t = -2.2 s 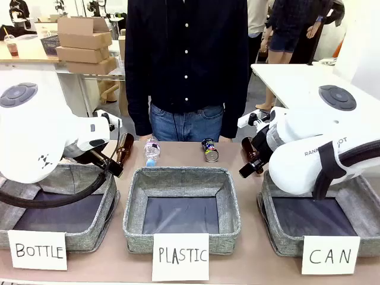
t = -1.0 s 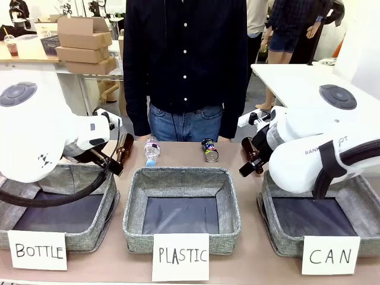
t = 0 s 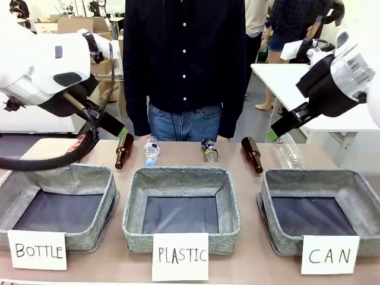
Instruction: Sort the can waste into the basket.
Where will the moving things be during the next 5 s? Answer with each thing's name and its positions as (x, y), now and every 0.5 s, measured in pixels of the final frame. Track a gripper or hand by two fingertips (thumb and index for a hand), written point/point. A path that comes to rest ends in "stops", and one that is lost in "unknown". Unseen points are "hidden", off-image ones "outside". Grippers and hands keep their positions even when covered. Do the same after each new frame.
small plastic bottle with blue cap: (153, 151) (153, 151) (153, 151) (153, 151) (167, 58) (172, 46) (167, 151) (167, 209) stops
hand on the left: (150, 142)/(145, 148) (154, 144)/(146, 150) (157, 147)/(146, 151) (161, 150)/(147, 152) (173, 60)/(164, 57) (180, 48)/(168, 48) (179, 145)/(159, 156) (174, 173)/(160, 184) (162, 128)/(158, 135) (148, 140)/(145, 147) (149, 140)/(144, 146)
hand on the right: (217, 143)/(221, 150) (217, 143)/(221, 149) (217, 143)/(221, 149) (217, 142)/(221, 149) (217, 143)/(222, 149) (218, 143)/(223, 149) (220, 142)/(225, 148) (220, 141)/(225, 146) (215, 141)/(219, 146) (210, 138)/(215, 144) (209, 140)/(214, 145)
robot's left gripper: (123, 134)/(98, 118) (92, 131)/(92, 138) (48, 71)/(65, 100) stops
robot's right gripper: (294, 125)/(269, 135) (295, 135)/(287, 114) (324, 107)/(331, 69) (321, 110)/(328, 71) (317, 113)/(321, 75) (292, 113)/(274, 90) (297, 110)/(282, 85) (296, 111)/(280, 86) (294, 111)/(279, 86) (244, 122)/(224, 109) (227, 146)/(206, 141)

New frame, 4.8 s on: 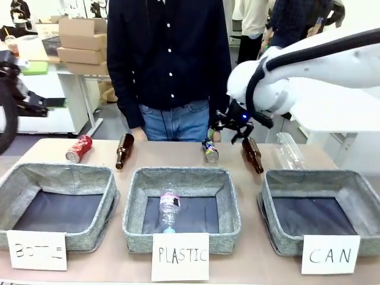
brown glass bottle: (124, 150) (124, 150) (124, 150) (145, 90) (166, 29) (126, 80) (75, 178) (63, 211) (66, 212) (68, 212) (69, 213)
black and green can: (210, 150) (210, 150) (210, 150) (211, 149) (212, 149) (216, 140) (260, 126) (298, 133) (317, 155) (335, 177) (336, 195)
hand on the left: (147, 141)/(143, 148) (151, 138)/(145, 143) (134, 150)/(116, 151) (153, 90)/(142, 91) (173, 31)/(168, 31) (137, 77)/(121, 80) (86, 177)/(57, 180) (85, 198)/(60, 201) (110, 175)/(94, 179) (134, 152)/(127, 158) (146, 142)/(142, 149)
robot's right gripper: (231, 142)/(210, 135) (223, 149)/(202, 144) (221, 154)/(200, 152) (218, 155)/(203, 154) (214, 157)/(209, 156) (213, 153)/(213, 153) (241, 131)/(240, 131) (327, 161)/(327, 161) (337, 196)/(337, 196) (340, 203)/(330, 199) (343, 202)/(328, 196)

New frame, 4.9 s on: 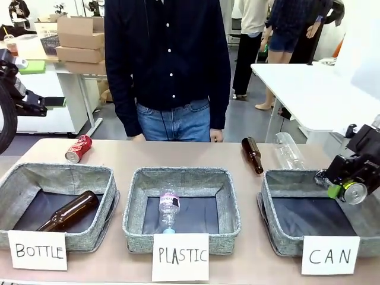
brown glass bottle: (252, 154) (252, 154) (252, 154) (232, 141) (186, 53) (188, 12) (170, 30) (92, 106) (51, 181) (46, 209) (48, 209)
black and green can: (341, 186) (319, 229) (300, 209) (303, 212) (303, 212) (299, 208) stops
hand on the left: (145, 142)/(141, 149) (150, 141)/(145, 148) (157, 141)/(153, 148) (157, 141)/(153, 148) (159, 137)/(155, 144) (173, 98)/(170, 104) (171, 23)/(173, 28) (106, 102)/(88, 104) (62, 181)/(38, 179) (105, 150)/(95, 152) (143, 128)/(140, 134)
hand on the right: (211, 140)/(216, 144) (213, 141)/(217, 145) (243, 129)/(259, 131) (224, 133)/(240, 139) (189, 55)/(189, 51) (200, 1)/(185, 9) (196, 18)/(189, 28) (212, 106)/(213, 111) (216, 140)/(219, 142) (212, 140)/(215, 144) (207, 140)/(212, 145)
robot's right gripper: (349, 202)/(326, 192) (350, 199)/(325, 188) (345, 188)/(320, 174) (322, 112)/(325, 74) (319, 118)/(320, 81) stops

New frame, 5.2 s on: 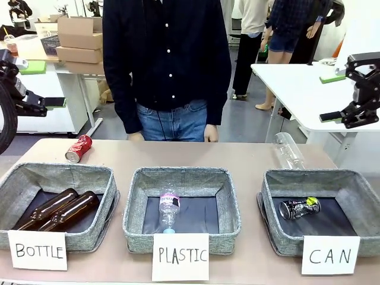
small plastic bottle with blue cap: (169, 209) (169, 209) (169, 209) (169, 209) (169, 209) (169, 209) (169, 209) (165, 209) (160, 210) stops
red cola can: (79, 149) (79, 149) (79, 149) (79, 149) (79, 149) (79, 149) (80, 149) (77, 141) (65, 137) (40, 158) (61, 153)
large clear plastic bottle: (290, 154) (290, 154) (290, 154) (289, 154) (209, 81) (192, 26) (189, 132) (188, 203) (191, 208) stops
hand on the left: (144, 141)/(140, 148) (145, 142)/(141, 149) (150, 141)/(145, 148) (155, 141)/(150, 148) (155, 141)/(151, 148) (153, 141)/(148, 148) (150, 140)/(145, 147) (148, 140)/(144, 147) (147, 141)/(142, 148) stops
hand on the right: (205, 140)/(210, 144) (207, 141)/(211, 145) (210, 140)/(215, 144) (262, 150)/(287, 149) (201, 83)/(221, 78) (180, 33)/(208, 16) (184, 124)/(202, 126) (193, 161)/(203, 174) (204, 135)/(214, 143) (211, 140)/(216, 145) (207, 140)/(212, 145)
robot's left gripper: (47, 71)/(64, 101) (65, 86)/(50, 98) (68, 124)/(45, 125) (82, 129)/(60, 132) (92, 141)/(72, 146) (91, 147)/(79, 150) (88, 149)/(80, 150) (89, 148)/(79, 150) (77, 128)/(67, 130) (51, 164)/(46, 159) (58, 160)/(52, 156)

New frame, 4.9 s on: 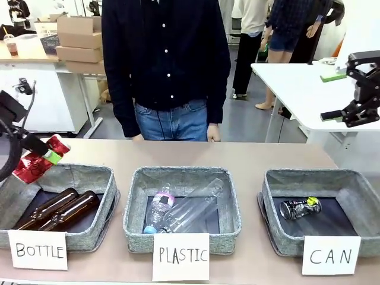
red cola can: (41, 159) (142, 130) (283, 156) (302, 169) (303, 190) (304, 212) (304, 220) stops
hand on the left: (144, 142)/(140, 148) (145, 142)/(141, 149) outside outside outside (152, 142)/(147, 148) stops
robot's left gripper: (55, 161)/(49, 158) (153, 135)/(150, 126) (294, 163)/(291, 151) (313, 174)/(309, 163) (311, 181)/(303, 163) (310, 182)/(302, 162) (307, 180)/(299, 160) (233, 163)/(223, 150) (147, 96)/(136, 102) (47, 49)/(53, 78) (29, 59)/(43, 87)
robot's right gripper: (321, 117)/(321, 80) outside outside outside outside outside outside outside (338, 124)/(329, 93) (280, 114)/(276, 79) (278, 112)/(275, 75)

